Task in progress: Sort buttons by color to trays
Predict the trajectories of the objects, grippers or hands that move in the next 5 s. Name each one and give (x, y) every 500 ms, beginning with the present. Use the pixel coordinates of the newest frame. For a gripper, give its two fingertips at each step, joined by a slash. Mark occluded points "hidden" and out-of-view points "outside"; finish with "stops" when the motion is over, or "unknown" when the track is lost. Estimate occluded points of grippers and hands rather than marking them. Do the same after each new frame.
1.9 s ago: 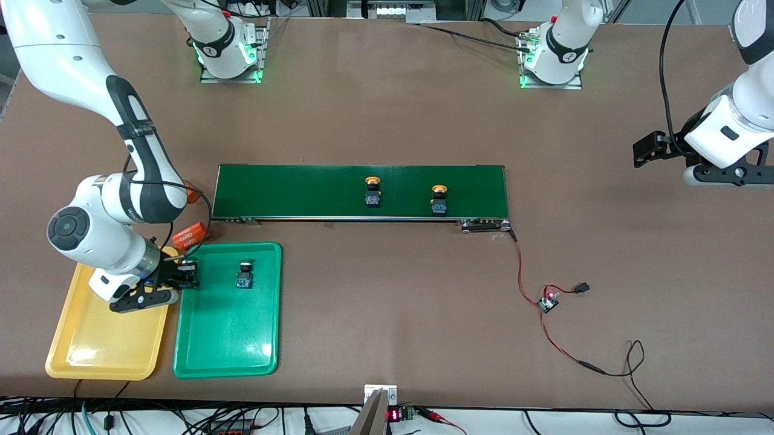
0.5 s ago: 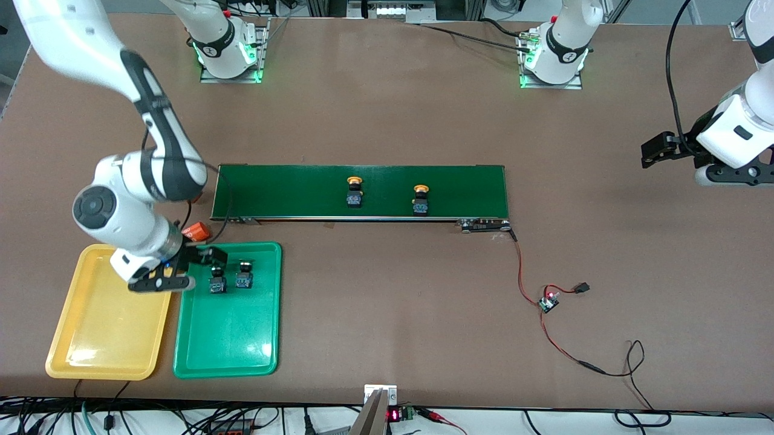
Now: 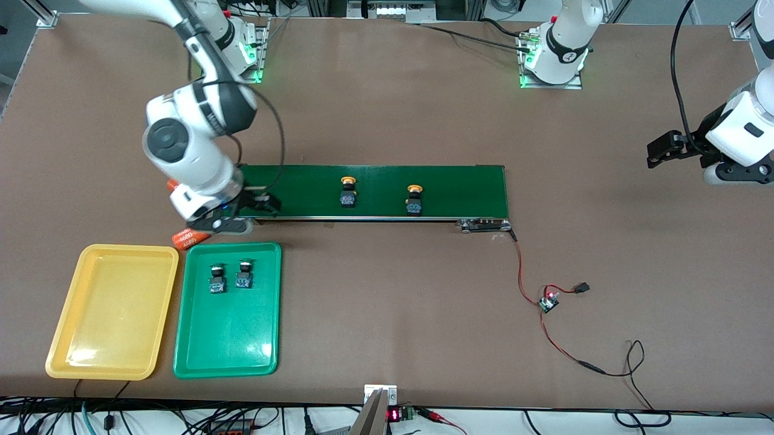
yellow push button: (348, 191) (341, 191) hidden hidden hidden hidden hidden hidden (116, 285) (120, 289) (120, 290)
yellow push button: (414, 199) (406, 199) (399, 199) (392, 199) (385, 199) (379, 199) (372, 199) (365, 199) (358, 199) (351, 199) (344, 199)
robot's right gripper: (239, 212)/(274, 214) (291, 189)/(325, 191) (304, 188)/(337, 191) (307, 190)/(340, 191) (315, 195)/(332, 195) (297, 209)/(311, 210) (200, 243)/(216, 243) (118, 267)/(134, 263) (109, 287)/(125, 283) (102, 289)/(126, 283) (97, 287)/(135, 278)

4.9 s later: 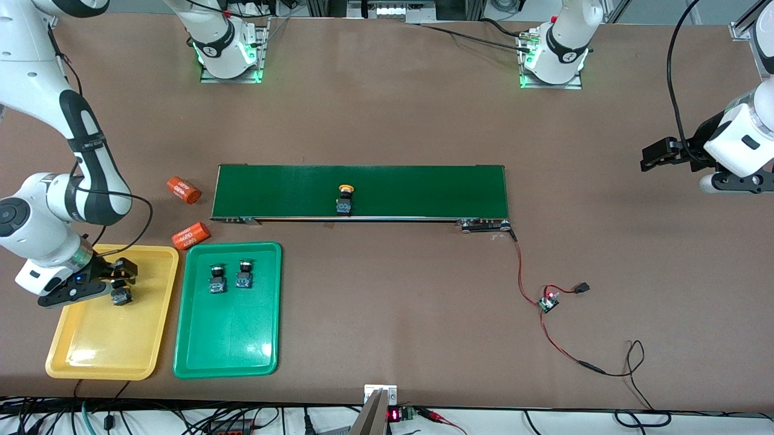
yellow push button: (345, 199) (337, 199) (331, 199) (324, 199) (316, 199) (310, 199) (282, 209) (235, 229) (191, 250) (147, 272) (146, 278)
robot's left gripper: (643, 167)/(689, 168) (642, 167)/(688, 168) (642, 167)/(688, 168) (642, 167)/(688, 168) (646, 168)/(692, 168) (641, 166)/(688, 167) (624, 157)/(670, 163) (607, 140)/(654, 149) (603, 136)/(650, 146) (604, 133)/(651, 143) (634, 146)/(684, 153)
robot's right gripper: (94, 290)/(132, 280) (146, 249)/(184, 246) (211, 221)/(247, 221) (282, 204)/(316, 207) (291, 201)/(324, 204) (293, 204)/(321, 206) (288, 212)/(303, 214) (194, 244)/(211, 243) (140, 268)/(155, 264) (134, 281)/(149, 277) (126, 283)/(154, 276)

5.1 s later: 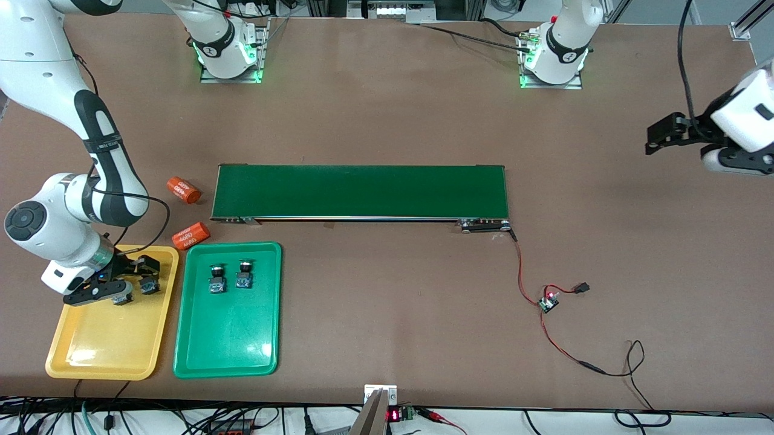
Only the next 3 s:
robot's left gripper: (647, 150)/(697, 155) (661, 155)/(711, 159) (662, 155)/(712, 158) (672, 151)/(723, 153) (660, 142)/(711, 147) stops
robot's right gripper: (121, 284)/(155, 276) (112, 262)/(152, 257) (68, 179)/(119, 175) (77, 154)/(126, 152) (81, 151)/(129, 149) (82, 149)/(130, 147) (88, 149)/(135, 147)

